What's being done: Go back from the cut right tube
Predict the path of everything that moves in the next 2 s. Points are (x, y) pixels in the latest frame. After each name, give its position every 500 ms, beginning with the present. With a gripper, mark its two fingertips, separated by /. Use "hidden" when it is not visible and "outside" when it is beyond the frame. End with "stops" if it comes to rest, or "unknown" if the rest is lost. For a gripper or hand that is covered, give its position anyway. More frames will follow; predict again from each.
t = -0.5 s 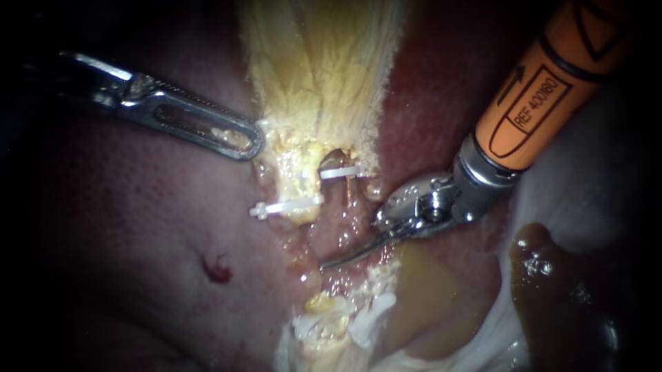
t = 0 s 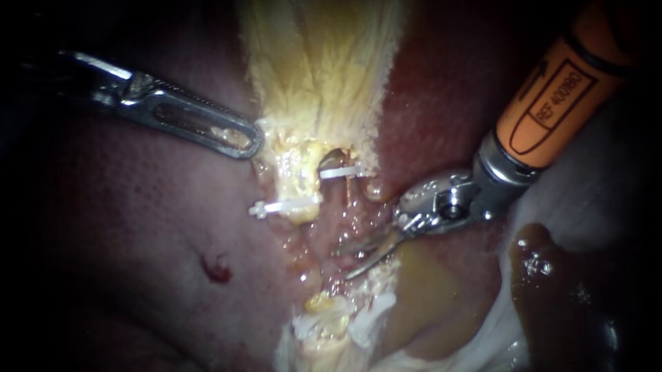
left gripper: (259, 147)/(263, 136) (257, 146)/(261, 135) (257, 145)/(261, 136) (265, 146)/(268, 137) (287, 157)/(290, 146)
right gripper: (334, 254)/(345, 278) (334, 234)/(346, 273) (366, 212)/(369, 266) (399, 187)/(400, 245) (414, 177)/(413, 237)

